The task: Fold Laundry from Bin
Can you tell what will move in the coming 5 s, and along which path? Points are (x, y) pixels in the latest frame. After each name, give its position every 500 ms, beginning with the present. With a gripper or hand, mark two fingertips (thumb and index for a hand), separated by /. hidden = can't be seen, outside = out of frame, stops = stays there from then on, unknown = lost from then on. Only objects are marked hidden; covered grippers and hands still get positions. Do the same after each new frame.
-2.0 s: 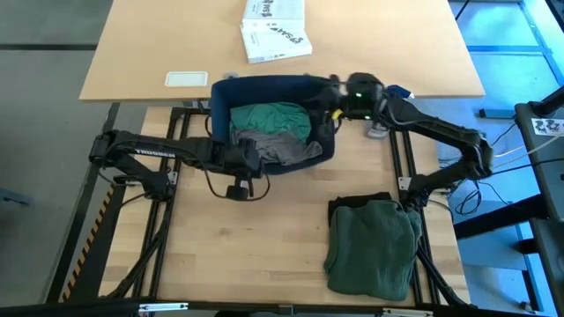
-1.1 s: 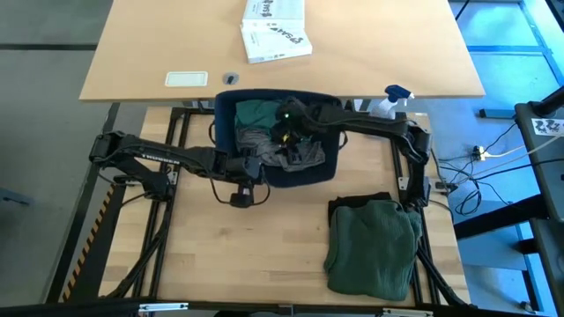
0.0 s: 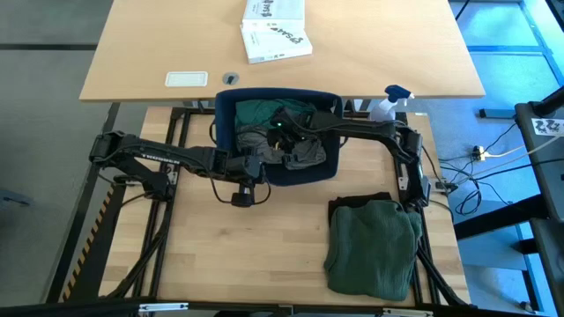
navy and white striped fabric bin: (278, 137) (274, 117) (271, 97) (254, 76) (241, 59) stops
gray t-shirt: (280, 148) (291, 135) (301, 122) (300, 127) (299, 136) (299, 154) (293, 161) (285, 167) (272, 181) (269, 186) (269, 195)
teal green garment: (275, 117) (267, 114) (260, 111) (252, 87) (244, 67) (242, 63) stops
human hand: outside outside outside outside (170, 288)/(163, 277) (166, 277)/(156, 263) outside outside outside outside outside
robot's left gripper: (261, 181)/(261, 181) (262, 174)/(262, 175) (258, 139)/(258, 139) (245, 101)/(245, 102) (233, 84)/(233, 85) (228, 66)/(230, 72) (229, 59)/(235, 73) (246, 96)/(250, 113) (250, 149)/(251, 162) (248, 179)/(249, 191) (246, 180)/(247, 192)
robot's right gripper: (276, 143)/(275, 141) (290, 109)/(290, 108) (314, 104)/(314, 103) (317, 118)/(318, 117) (312, 125)/(312, 125) (309, 131)/(309, 131) (304, 137)/(304, 137) (285, 150)/(285, 150) (273, 166)/(273, 166) (275, 169)/(276, 168) (269, 190)/(271, 178)

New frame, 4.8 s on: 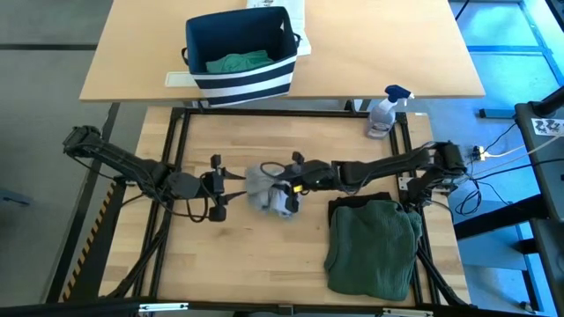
gray t-shirt: (271, 190) (268, 203) (268, 203) (268, 206) (261, 216) (258, 219) (257, 219) (256, 218) (256, 218) (257, 204) (257, 201)
robot's left gripper: (246, 180)/(247, 192) (248, 181)/(249, 193) (255, 193)/(255, 204) (249, 219)/(248, 228) (243, 220)/(242, 224) (244, 196)/(244, 197) (247, 198)/(246, 206) (249, 204)/(248, 213) (251, 189)/(251, 190) (244, 163)/(244, 163) (236, 157)/(236, 157)
robot's right gripper: (270, 185)/(271, 179) (271, 192)/(275, 177) (278, 192)/(282, 179) (267, 191)/(268, 185) (274, 203)/(274, 200) (279, 220)/(279, 216) (284, 239)/(284, 235) (284, 239)/(284, 235) (283, 234)/(283, 230) (288, 198)/(290, 194) (292, 174)/(294, 167)

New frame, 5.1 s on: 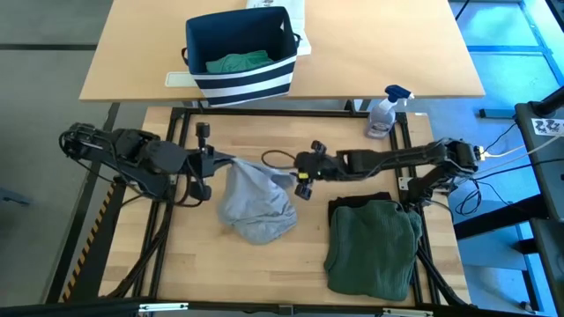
gray t-shirt: (257, 202) (257, 204) (257, 204) (257, 196) (257, 161) (264, 107) (261, 107) (260, 118) (266, 152) (265, 186) (267, 206)
robot's left gripper: (236, 160)/(236, 160) (234, 167)/(234, 167) (232, 167)/(232, 167) (230, 160)/(230, 161) (212, 110)/(212, 110) (180, 67)/(180, 68) (175, 61)/(175, 61) (176, 57)/(177, 58) (224, 136)/(224, 136) (223, 218)/(223, 218) (220, 269)/(219, 272)
robot's right gripper: (291, 173)/(294, 164) (278, 175)/(280, 160) (276, 180)/(277, 167) (282, 153)/(282, 152) (309, 91)/(309, 90) (343, 49)/(343, 48) (345, 47)/(345, 47) (345, 49)/(345, 49) (319, 118)/(319, 118) (307, 208)/(307, 208) (313, 246)/(313, 246)

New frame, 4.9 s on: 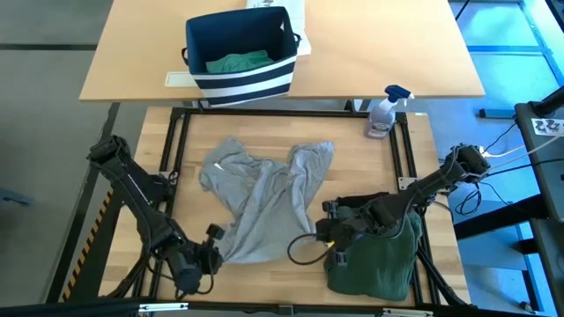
gray t-shirt: (266, 203) (268, 214) (268, 214) (267, 214) (261, 218) (259, 219) (259, 219) (259, 219) (259, 219) (263, 212) (263, 211)
robot's left gripper: (222, 262)/(221, 264) (223, 263)/(220, 269) (228, 232)/(227, 238) (213, 245)/(213, 250) (188, 271)/(187, 276) (215, 205)/(215, 208) (219, 187)/(220, 190) (220, 181)/(221, 184) (219, 182)/(221, 185) (210, 168)/(212, 170) (205, 154)/(207, 156)
robot's right gripper: (313, 240)/(313, 240) (313, 263)/(311, 256) (300, 236)/(301, 224) (297, 221)/(298, 212) (300, 219)/(301, 211) (298, 198)/(300, 191) (315, 174)/(319, 168) (318, 172)/(321, 166) (316, 184)/(317, 183) (338, 170)/(338, 170) (341, 162)/(341, 162)

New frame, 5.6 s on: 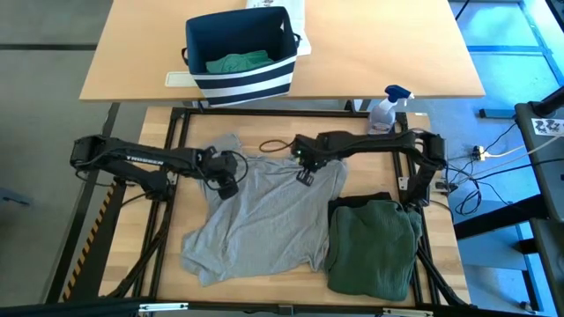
robot's left gripper: (230, 172)/(231, 175) (232, 179)/(237, 187) (233, 179)/(239, 187) (230, 189)/(230, 189) (189, 203)/(189, 203) (163, 222)/(164, 223) (163, 219)/(165, 223) (206, 207)/(207, 213) (229, 205)/(230, 210) (240, 197)/(241, 202) (239, 158)/(239, 158)
robot's right gripper: (306, 165)/(306, 165) (294, 175)/(294, 175) (293, 175)/(293, 175) (296, 173)/(296, 173) (297, 173)/(298, 173) (298, 173)/(298, 173) (299, 176)/(300, 175) (314, 184)/(314, 184) (345, 215)/(345, 215) (338, 214)/(338, 214) (320, 164)/(320, 164)

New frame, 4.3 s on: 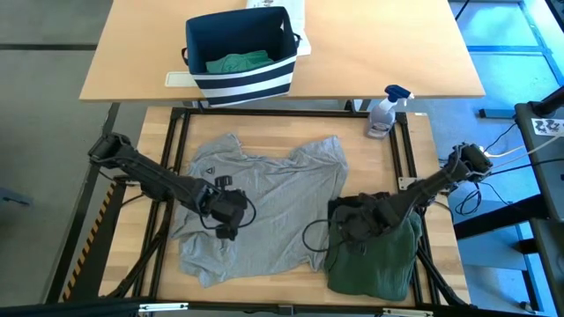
gray t-shirt: (257, 210) (257, 210) (257, 210) (257, 207) (257, 204) (258, 201) stops
robot's left gripper: (238, 205)/(238, 210) (241, 174)/(242, 177) (237, 141)/(237, 142) (229, 145)/(229, 145) (221, 143)/(221, 143) (215, 127)/(215, 127) (224, 118)/(224, 119) (231, 148)/(231, 148) (216, 219)/(216, 219) (192, 207)/(192, 207) (203, 192)/(203, 192)
robot's right gripper: (351, 227)/(351, 226) (329, 180)/(329, 180) (322, 147)/(323, 146) (325, 151)/(326, 151) (322, 146)/(323, 146) (333, 136)/(333, 135) (332, 133)/(332, 132) (322, 148)/(322, 148) (310, 208)/(310, 208) (303, 213)/(303, 212) (295, 199)/(295, 199)

